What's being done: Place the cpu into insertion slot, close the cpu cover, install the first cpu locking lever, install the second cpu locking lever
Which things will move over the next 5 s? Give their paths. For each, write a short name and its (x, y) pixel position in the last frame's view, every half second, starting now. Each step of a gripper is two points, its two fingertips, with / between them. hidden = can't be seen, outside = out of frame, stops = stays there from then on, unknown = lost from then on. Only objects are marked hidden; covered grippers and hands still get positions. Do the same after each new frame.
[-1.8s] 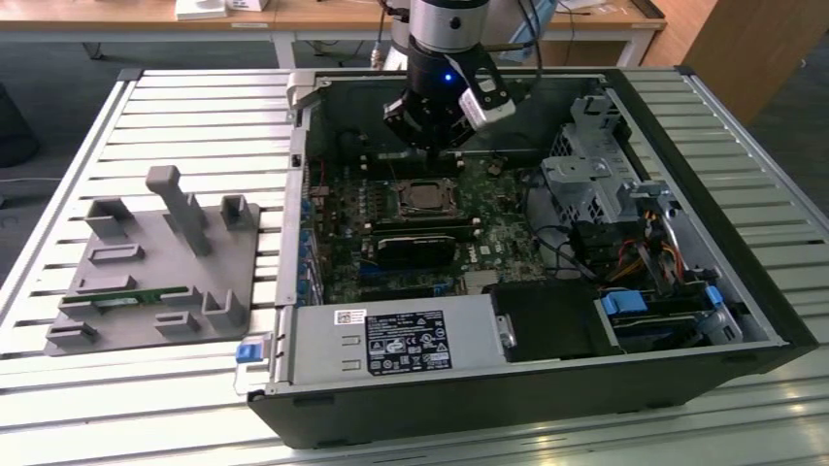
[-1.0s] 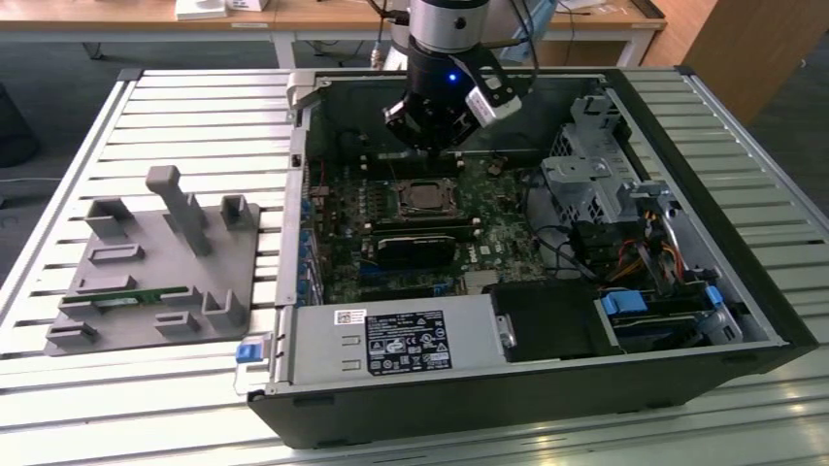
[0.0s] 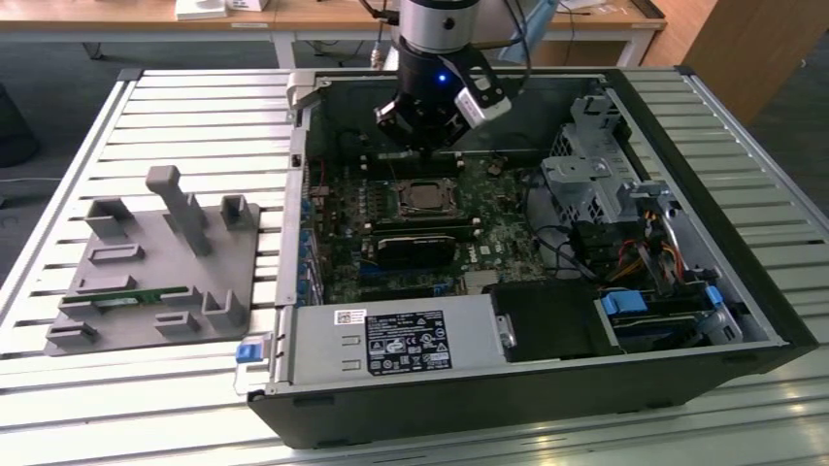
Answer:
gripper: (422, 177)/(422, 177) (417, 177)/(416, 177) (414, 177)/(414, 178) (410, 178)/(410, 178) (400, 178)/(400, 178) (396, 179)/(395, 179) (392, 179)/(392, 179) (389, 179)/(389, 179) (386, 179)/(385, 179) stops

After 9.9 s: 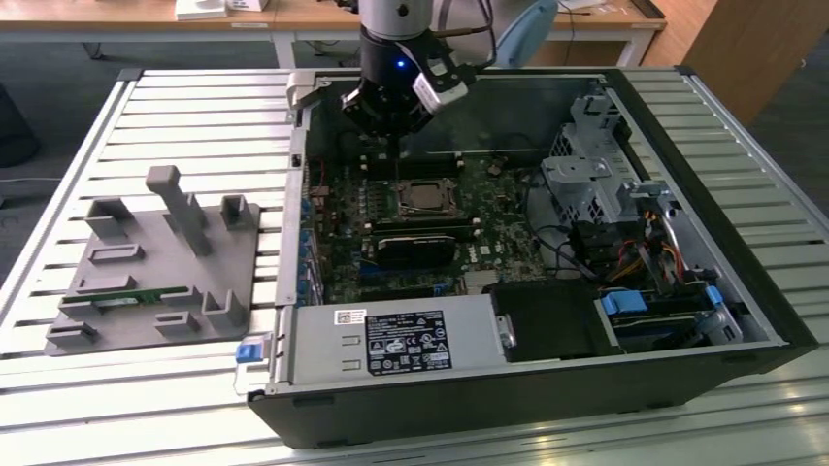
metal cpu locking lever: (398, 167) (406, 167) (413, 167) stops
gripper: (393, 164)/(392, 164) (397, 164)/(397, 164) (398, 164)/(398, 164) (397, 162)/(397, 162) (398, 163)/(398, 163) (400, 161)/(399, 161) (402, 162)/(401, 162) (408, 163)/(408, 163) (412, 164)/(412, 164) (416, 165)/(415, 165) (420, 167)/(420, 167)

